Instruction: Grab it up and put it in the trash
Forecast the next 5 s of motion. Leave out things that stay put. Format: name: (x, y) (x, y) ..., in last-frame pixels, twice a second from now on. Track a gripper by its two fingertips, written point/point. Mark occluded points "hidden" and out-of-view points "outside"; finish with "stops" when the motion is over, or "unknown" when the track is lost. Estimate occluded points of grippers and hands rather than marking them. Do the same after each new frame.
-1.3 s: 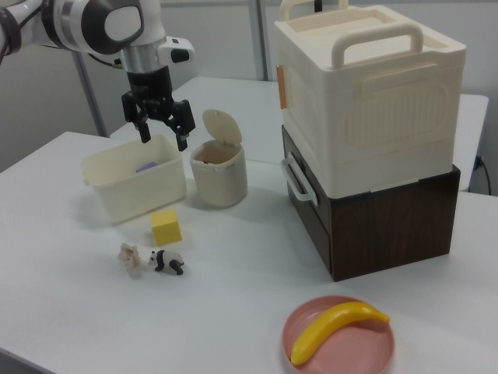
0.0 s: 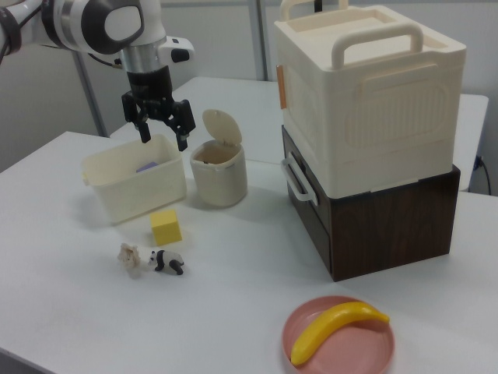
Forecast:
crumpled paper ball: (128, 256) (128, 256) (128, 256) (128, 256) (128, 256) (128, 256) (130, 247) (137, 205) (152, 170) (195, 153) hidden
gripper: (185, 150)/(151, 143) (181, 154)/(146, 148) (178, 162)/(143, 158) (155, 191)/(119, 190) (143, 222)/(108, 222) (140, 247)/(108, 250) (136, 257)/(123, 259) (129, 232)/(128, 232) (155, 166)/(154, 166) (201, 149)/(200, 149) (219, 147)/(211, 145)

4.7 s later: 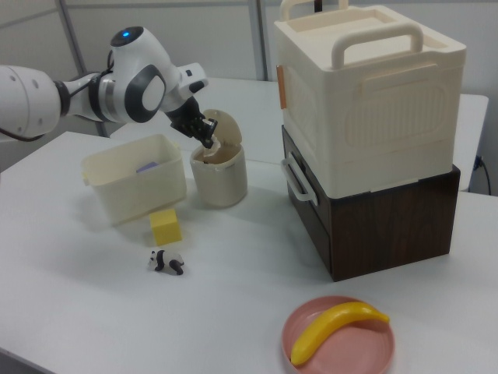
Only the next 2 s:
gripper: (212, 147)/(211, 147) (222, 145)/(205, 141) (212, 139)/(186, 132) (194, 152)/(164, 147) (194, 159)/(164, 153)

